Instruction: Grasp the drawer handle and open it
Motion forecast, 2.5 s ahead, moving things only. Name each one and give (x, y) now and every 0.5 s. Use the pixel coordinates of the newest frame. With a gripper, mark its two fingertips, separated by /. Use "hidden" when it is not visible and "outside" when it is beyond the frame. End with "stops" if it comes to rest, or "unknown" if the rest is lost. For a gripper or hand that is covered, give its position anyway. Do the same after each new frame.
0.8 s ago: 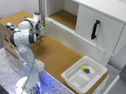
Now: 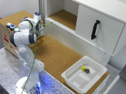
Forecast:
wooden drawer with black handle: (30, 35) (31, 36) (33, 37) (35, 39) (36, 40) (36, 40)
gripper: (37, 34)/(36, 33) (39, 35)/(38, 34) (41, 36)/(40, 35) (43, 38)/(42, 36) (46, 40)/(45, 39) (50, 43)/(45, 39)

